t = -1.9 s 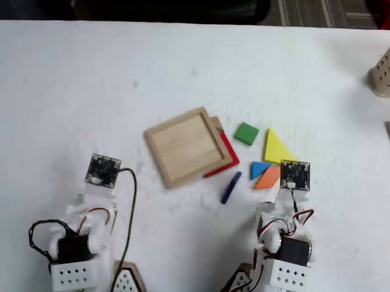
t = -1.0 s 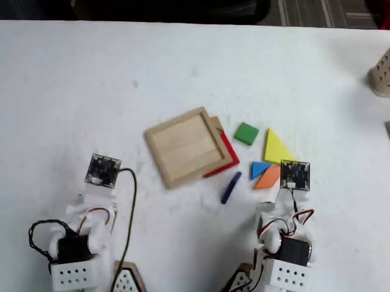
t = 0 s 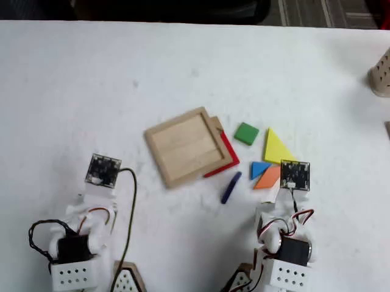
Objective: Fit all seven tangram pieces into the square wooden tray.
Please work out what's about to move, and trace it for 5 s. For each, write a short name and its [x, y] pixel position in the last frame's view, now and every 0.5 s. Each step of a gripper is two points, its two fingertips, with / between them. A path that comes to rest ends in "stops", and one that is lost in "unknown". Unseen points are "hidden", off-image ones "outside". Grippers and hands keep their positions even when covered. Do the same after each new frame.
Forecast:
square wooden tray: [188, 147] [188, 147] [188, 147] [188, 147] [187, 149] [178, 155] [160, 158] stops
purple triangle: [232, 187] [232, 187] [232, 187] [232, 187] [232, 187] [232, 187] [232, 187] [232, 187] [232, 187] [232, 187] [224, 176]
left gripper: [100, 198]/[105, 200] [98, 189]/[105, 190] [93, 170]/[108, 171] [95, 143]/[125, 142] [135, 145]/[163, 143] [140, 147]/[151, 145] [126, 150]/[140, 149] [179, 176]/[197, 190] [207, 180]/[245, 198] [214, 182]/[243, 201] [218, 176]/[232, 189]
right gripper: [281, 198]/[266, 198] [281, 198]/[266, 198] [281, 198]/[266, 198] [281, 198]/[266, 198] [281, 198]/[266, 198] [281, 198]/[266, 198] [281, 198]/[266, 198] [281, 198]/[266, 198] [291, 197]/[276, 193] [316, 203]/[304, 198] [316, 203]/[304, 198]

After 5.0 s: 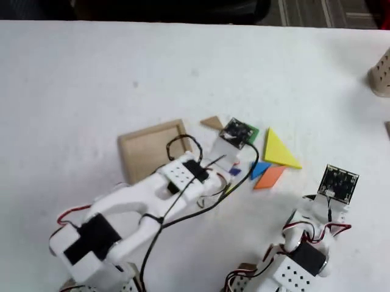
purple triangle: [224, 176] [221, 178] [219, 178] [219, 178] [219, 178] [219, 178] [219, 178] [218, 177] [214, 173] [204, 167] [187, 159]
red triangle: [222, 158] [222, 158] [222, 158] [222, 158] [222, 158] [222, 158] [222, 158] [222, 155] [218, 143] [216, 135] [215, 135]
left gripper: [218, 176]/[232, 189] [176, 160]/[192, 167] [170, 167]/[189, 177] [189, 178]/[207, 192] [188, 174]/[206, 189] [182, 170]/[200, 183] [199, 172]/[216, 187] [208, 167]/[225, 180] [209, 166]/[220, 174] [202, 162]/[211, 168] [185, 155]/[193, 159]
right gripper: [316, 203]/[304, 198] [316, 203]/[304, 198] [338, 217]/[329, 210] [359, 236]/[353, 228] [370, 238]/[364, 229] outside outside outside outside outside outside

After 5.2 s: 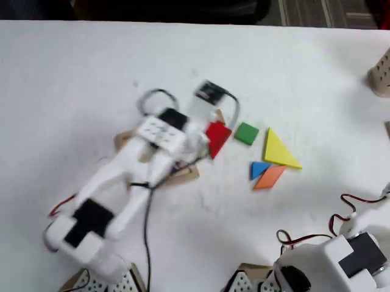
square wooden tray: [157, 157] [157, 157] [157, 157] [157, 157] [157, 157] [157, 157] [157, 157] [158, 157] [160, 155] [163, 153] [165, 159]
purple triangle: [180, 156] [135, 151] [138, 152] [140, 154] hidden hidden hidden [152, 153] hidden hidden hidden
left gripper: [179, 152]/[186, 156] [132, 147]/[141, 147] [135, 148]/[144, 147] [131, 147]/[159, 142] [133, 152]/[161, 151] [137, 155]/[160, 156] [139, 155]/[154, 156] [144, 153]/[152, 156] [156, 148]/[163, 151] [168, 142]/[175, 145] [175, 156]/[181, 159]
right gripper: outside [374, 187]/[353, 179] [294, 181]/[272, 181] [285, 188]/[264, 197] stops

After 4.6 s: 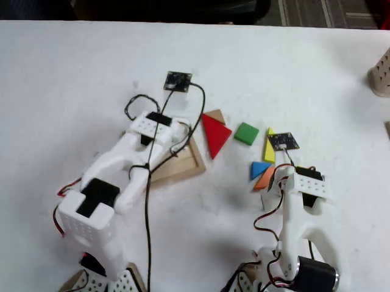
square wooden tray: [163, 153] [166, 161] [168, 169] stops
left gripper: [171, 141]/[177, 144] [176, 160]/[182, 163] [181, 179]/[187, 182] [159, 174]/[167, 177] [130, 164]/[141, 166] [114, 156]/[128, 159] [107, 151]/[125, 153] [102, 148]/[121, 150] [102, 148]/[119, 149] [102, 147]/[117, 148] [102, 146]/[116, 147]
right gripper: [285, 189]/[263, 198] [284, 189]/[263, 198] [283, 189]/[263, 199] [284, 184]/[264, 194] [284, 177]/[265, 187] [279, 168]/[259, 177] [269, 157]/[248, 166] [260, 144]/[239, 151] [264, 144]/[243, 151] [278, 166]/[257, 173] [282, 176]/[258, 178]

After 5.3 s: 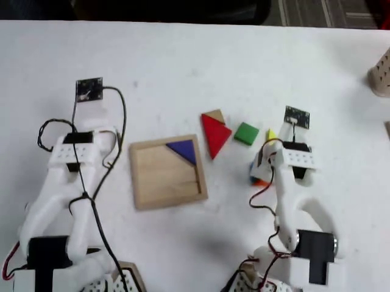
square wooden tray: [169, 172] [169, 172] [169, 172] [169, 172] [170, 172] [173, 168] [177, 165] [178, 164] [179, 164] [179, 164] [173, 164]
purple triangle: [184, 150] [184, 150] hidden hidden hidden hidden [193, 142] [194, 142] [194, 142] [194, 142] [190, 144]
orange parallelogram: [269, 177] [269, 179] [235, 176] [202, 173] [176, 169] [182, 164] [187, 159] [189, 158] hidden hidden hidden
left gripper: [102, 146]/[116, 147] [102, 146]/[116, 147] [100, 146]/[112, 147] [98, 146]/[109, 147] [98, 146]/[108, 148] [107, 148]/[116, 150] [116, 150]/[124, 152] [170, 160]/[177, 163] [198, 163]/[204, 167] [179, 159]/[186, 162] [161, 157]/[168, 159]
right gripper: [282, 177]/[253, 175] [277, 175]/[250, 169] [241, 171]/[217, 171] [204, 167]/[185, 173] [183, 165]/[166, 175] [222, 169]/[204, 180] [260, 173]/[241, 185] [280, 186]/[261, 194] [283, 189]/[264, 196] stops

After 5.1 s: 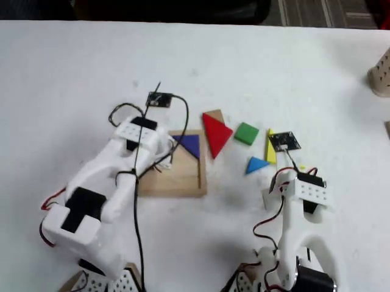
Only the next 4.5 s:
orange parallelogram: hidden [157, 148] [156, 153] hidden hidden [180, 180] [184, 182] [182, 182] [183, 178] [190, 173]
left gripper: [158, 156]/[165, 159] [147, 148]/[154, 151] [155, 145]/[163, 148] [165, 155]/[172, 158] [172, 164]/[180, 167] [175, 170]/[183, 173] [179, 174]/[186, 177] [163, 181]/[169, 184] [171, 179]/[177, 182] [175, 170]/[182, 173]

